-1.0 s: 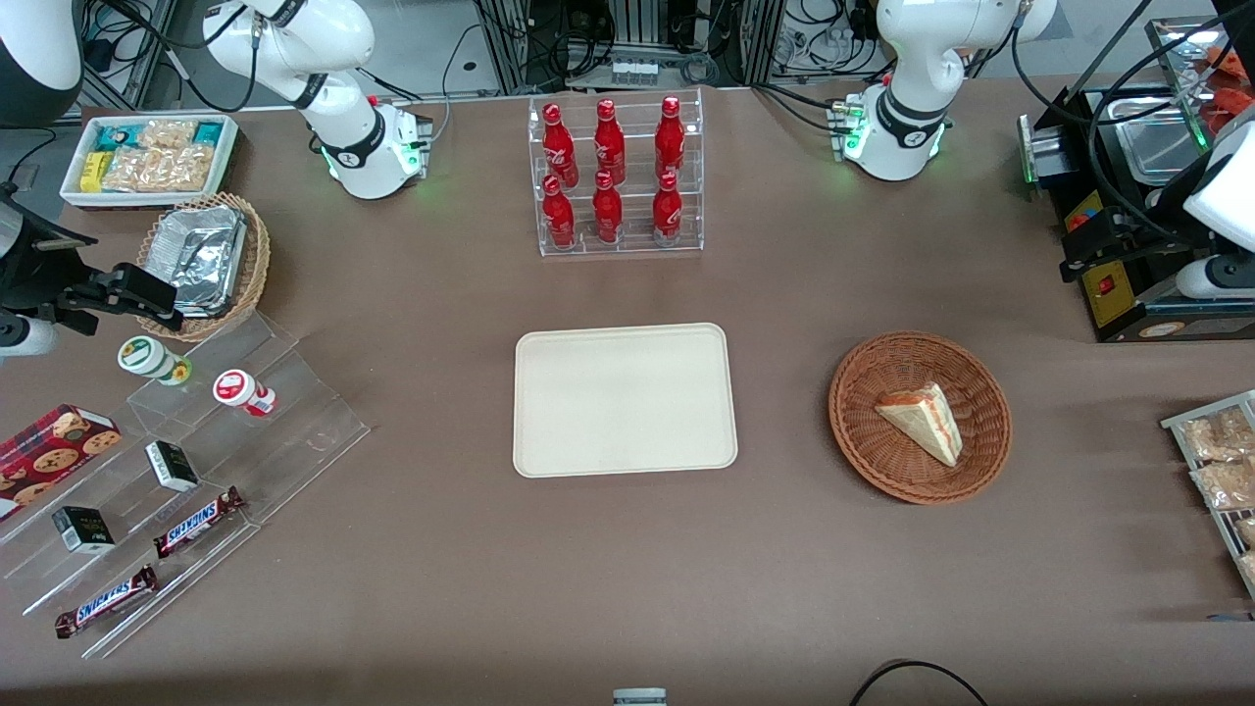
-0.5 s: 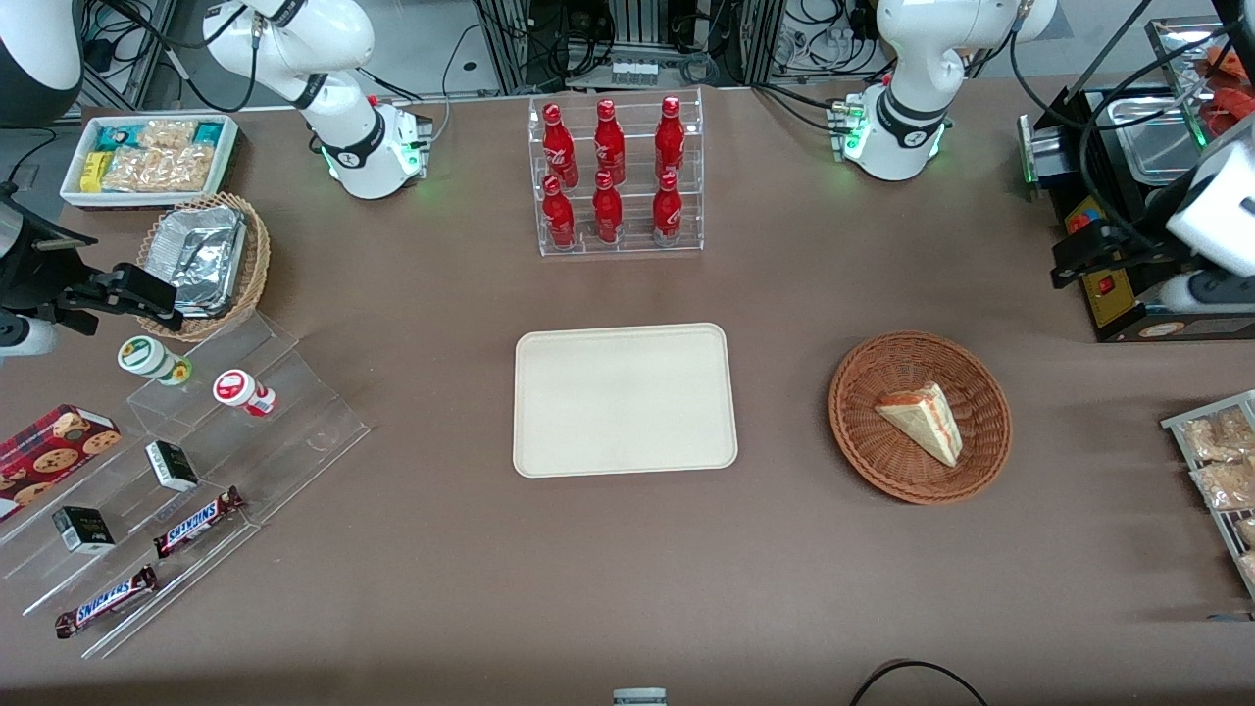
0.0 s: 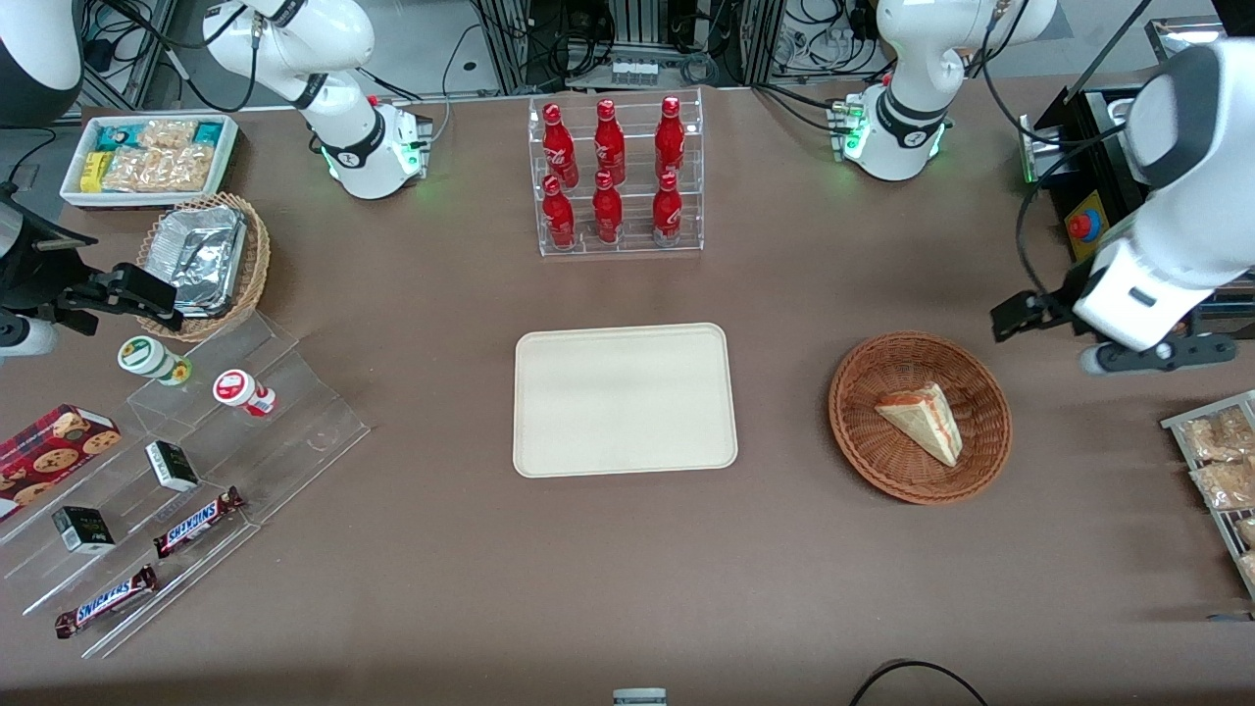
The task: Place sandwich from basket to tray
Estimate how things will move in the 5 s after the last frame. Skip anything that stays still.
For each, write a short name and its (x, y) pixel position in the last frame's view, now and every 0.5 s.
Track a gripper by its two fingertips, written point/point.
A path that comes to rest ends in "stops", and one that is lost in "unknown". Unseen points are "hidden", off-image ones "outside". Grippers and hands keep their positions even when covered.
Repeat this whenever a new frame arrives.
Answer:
triangular sandwich: (924, 422) (924, 422) (924, 422) (924, 422) (924, 422) (924, 422) (931, 422) (940, 423) (945, 423) (850, 417) (745, 411)
gripper: (999, 336)/(1071, 328) (958, 369)/(1014, 345) (945, 383)/(987, 349) (929, 395)/(968, 361) (917, 410)/(954, 375) (910, 415)/(946, 381) (905, 422)/(940, 389) (914, 415)/(927, 403) (938, 408)/(950, 398) (843, 390)/(858, 383) (724, 379)/(740, 375)

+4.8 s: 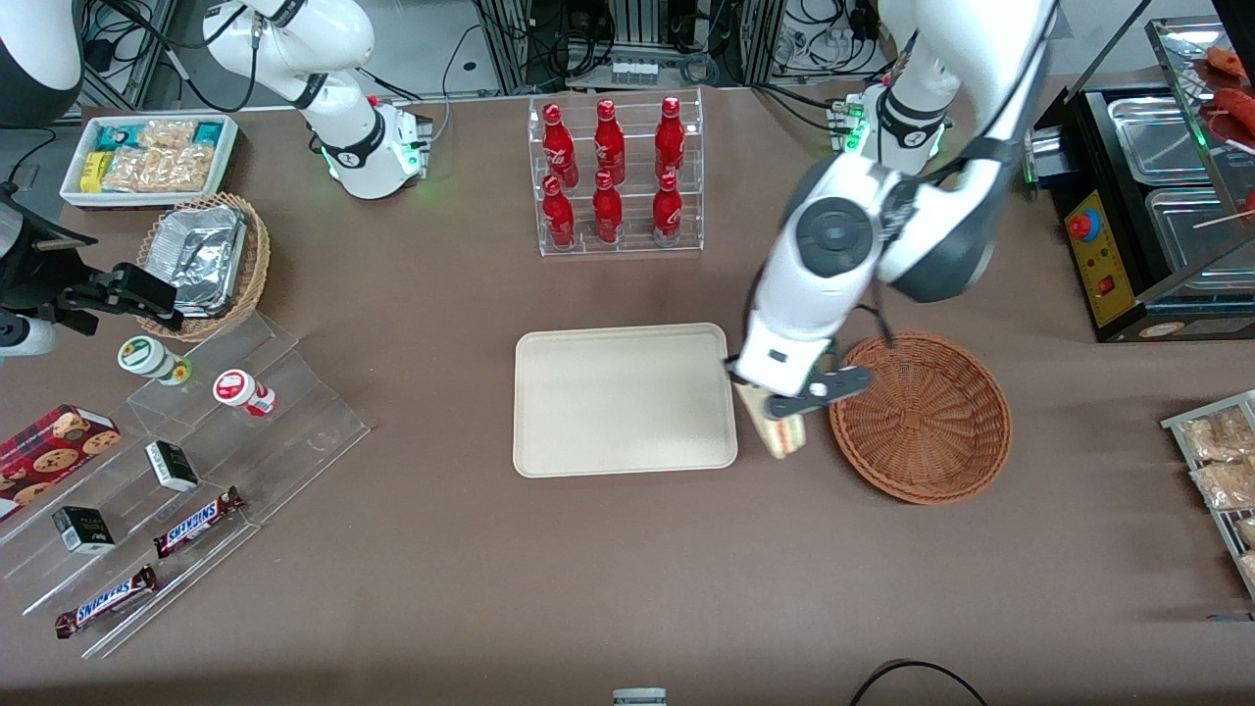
triangular sandwich: (773, 414) (681, 404) (638, 398) (624, 394) stops
gripper: (756, 382)/(773, 377) (660, 373)/(676, 370) (633, 371)/(644, 371) (620, 370)/(631, 370) (617, 372)/(633, 372) (599, 372)/(644, 373) (596, 373)/(653, 370) (687, 387)/(752, 370) (811, 391)/(880, 368) (1019, 339)/(1098, 323) (1043, 301)/(1124, 293)

